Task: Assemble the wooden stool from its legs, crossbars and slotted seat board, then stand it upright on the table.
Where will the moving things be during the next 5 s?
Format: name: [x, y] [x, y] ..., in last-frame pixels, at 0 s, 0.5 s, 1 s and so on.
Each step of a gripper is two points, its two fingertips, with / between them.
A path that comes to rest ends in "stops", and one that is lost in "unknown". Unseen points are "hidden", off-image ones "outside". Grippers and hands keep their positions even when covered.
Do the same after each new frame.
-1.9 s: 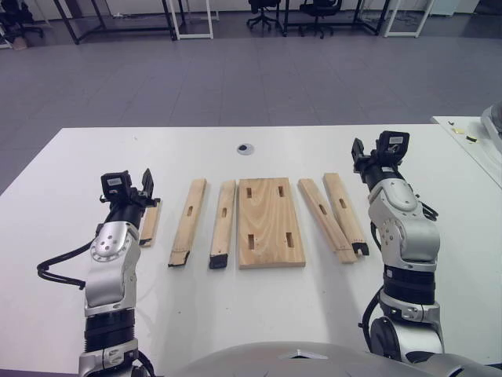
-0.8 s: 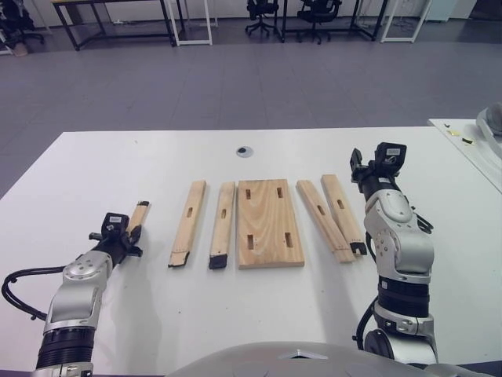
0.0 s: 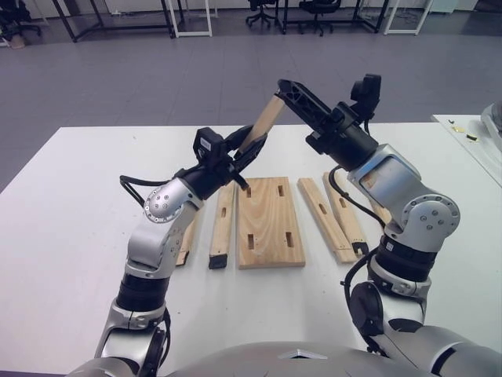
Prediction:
short wooden crossbar: [260, 127] [262, 127] [269, 128] [313, 139] [341, 174] [335, 186] [335, 189] [333, 191] [328, 195] [327, 197] [335, 194]
left gripper: [253, 126]/[267, 134] [254, 126]/[269, 136] [260, 128]/[275, 138] [257, 155]/[272, 166] [243, 169]/[259, 179] [240, 164]/[256, 175] stops
right gripper: [277, 91]/[280, 80] [278, 94]/[284, 85] [281, 94]/[293, 90] [319, 111]/[333, 110] [341, 152]/[355, 154] [334, 164]/[347, 167] [333, 167]/[348, 170] [332, 171]/[346, 175] [325, 176]/[339, 179] [321, 183]/[336, 186] [319, 208]/[339, 206]

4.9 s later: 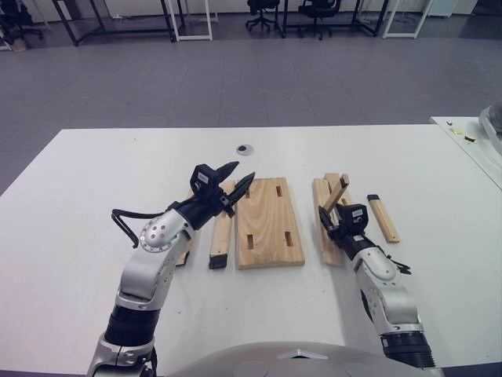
short wooden crossbar: [336, 194] [330, 197] [333, 195] [335, 87] [330, 75] [327, 94] [319, 118] [294, 148] [270, 179] [267, 193] [267, 202]
plain wooden leg: [326, 220] [326, 220] [329, 219] [289, 116] [269, 110] [270, 133] [267, 156] [247, 173] [227, 191] [222, 201] [221, 208]
left gripper: [238, 162]/[255, 172] [238, 163]/[255, 173] [237, 166]/[254, 176] [241, 92]/[249, 90] [242, 89]/[249, 61] [247, 99]/[249, 81] [248, 113]/[248, 109] [236, 138]/[238, 144] [224, 162]/[229, 179] [222, 174]/[225, 194] [221, 182]/[224, 204]
right gripper: [319, 206]/[339, 204] [317, 222]/[340, 220] [324, 230]/[344, 228] [295, 150]/[317, 145] [286, 154]/[303, 146] [291, 174]/[305, 163] [299, 187]/[311, 176] [313, 181]/[323, 176] [328, 174]/[335, 177] stops

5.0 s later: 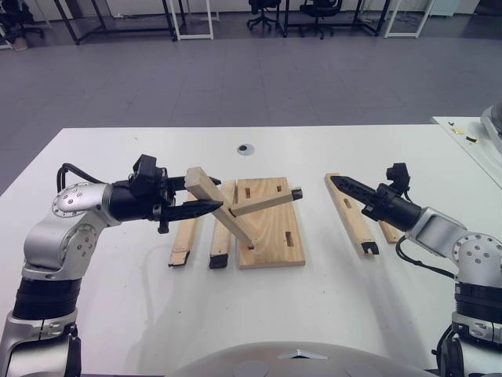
short wooden crossbar: [267, 202] [268, 209] [277, 214] [282, 218] [283, 227] [283, 232] stops
plain wooden leg: [220, 208] [222, 212] [232, 212] [237, 213] [235, 224] [234, 231] stops
wooden leg with black-taped end: [223, 224] [223, 224] [223, 224] [223, 224] [223, 224] [224, 222] [223, 214] [219, 196] [215, 178] [246, 116] [294, 48]
slotted wooden seat board: [268, 222] [268, 222] [272, 223] [275, 224] [273, 230] stops
left gripper: [220, 181]/[224, 203] [224, 188]/[226, 211] [238, 190]/[239, 213] [245, 194]/[245, 216] [233, 211]/[236, 239] [220, 230]/[232, 249] [216, 229]/[233, 235] [215, 206]/[231, 209] [213, 183]/[230, 183] [242, 123]/[257, 119] [286, 62]/[298, 53]
right gripper: [330, 176]/[338, 179] [329, 177]/[336, 180] [320, 189]/[329, 192] [319, 192]/[327, 195] [319, 190]/[328, 193] [320, 191]/[328, 193] [321, 193]/[329, 195] [321, 194]/[330, 196] [321, 196]/[331, 197] [329, 133]/[339, 119] [340, 45]/[350, 13]

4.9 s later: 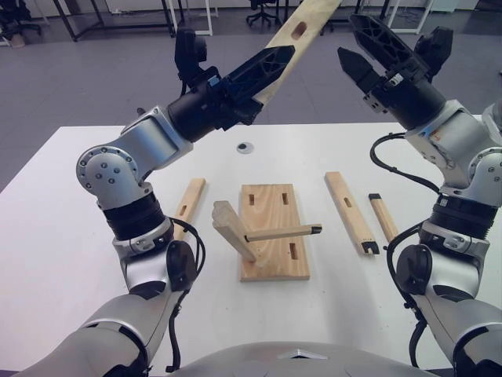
wooden leg with black-taped end: [290, 43] [310, 70] [313, 155] [311, 206] [315, 209] [318, 212] [322, 214] [327, 212] [332, 206] [322, 139] [313, 72]
left gripper: [282, 57]/[295, 48] [299, 82]/[309, 75] [290, 90]/[298, 84] [254, 96]/[265, 91] [237, 104]/[253, 101] [236, 110]/[256, 107] [235, 115]/[259, 114] [228, 122]/[255, 120] [217, 130]/[246, 126] [248, 80]/[271, 78] [279, 30]/[296, 29]
right gripper: [339, 49]/[351, 15] [346, 28]/[348, 4] [341, 23]/[340, 9] [325, 112]/[332, 107] [318, 179]/[331, 176] [316, 194]/[331, 190] [315, 209]/[332, 203] [319, 215]/[337, 209] [326, 214]/[345, 209] [312, 149]/[337, 141] [298, 84]/[328, 74]

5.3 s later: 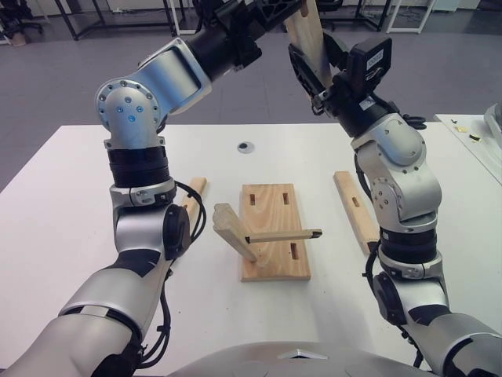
wooden leg with black-taped end: [307, 31] [304, 34] [287, 39] [247, 51] [278, 75] [311, 94] [312, 88] [310, 57] [297, 48] [283, 39] [280, 43]
left gripper: [298, 0]/[311, 0] [303, 3]/[316, 0] [284, 14]/[294, 7] [247, 38]/[253, 24] [278, 46]/[304, 9] [304, 88]/[343, 54] [291, 75]/[326, 44] [238, 15]/[249, 7] [249, 29]/[261, 30] [260, 43]/[274, 53] [262, 51]/[276, 64]
right gripper: [289, 45]/[323, 33] [284, 48]/[317, 36] [294, 37]/[323, 26] [320, 6]/[337, 0] [310, 0]/[333, 0] [322, 0]/[349, 0] [323, 0]/[349, 0] [311, 0]/[331, 0] [302, 0]/[320, 0] [294, 0]/[308, 0] [288, 2]/[304, 0]

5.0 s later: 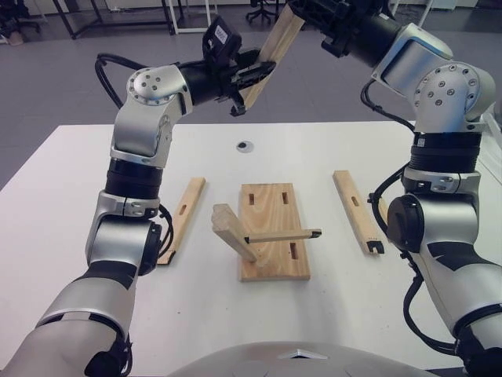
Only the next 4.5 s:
short wooden crossbar: [283, 236] [283, 236] [283, 236] [283, 236] [282, 235] [276, 235] [260, 235] [254, 236] stops
plain wooden leg: [234, 232] [234, 232] [234, 232] [234, 232] [233, 232] [227, 231] [209, 229] [202, 229] stops
wooden leg with black-taped end: [280, 43] [336, 57] [364, 134] [359, 213] [345, 226] [343, 231] [341, 221] [339, 219] [337, 223] [334, 225]
slotted wooden seat board: [271, 232] [271, 232] [271, 232] [271, 232] [271, 232] [268, 233] [258, 233] stops
left gripper: [262, 51]/[276, 64] [262, 95]/[271, 114] [173, 84]/[198, 108] [166, 114]/[190, 137] [174, 115]/[196, 139] [175, 115]/[198, 140] [177, 123]/[200, 149] [177, 131]/[201, 156] [177, 139]/[203, 161] [180, 142]/[206, 163]
right gripper: [288, 2]/[304, 0] [334, 24]/[353, 17] [359, 113]/[361, 96] [357, 207]/[352, 182] [345, 224]/[343, 197] [348, 229]/[346, 201] [356, 224]/[350, 196] [358, 222]/[350, 195] [355, 222]/[346, 198] [352, 223]/[344, 199]

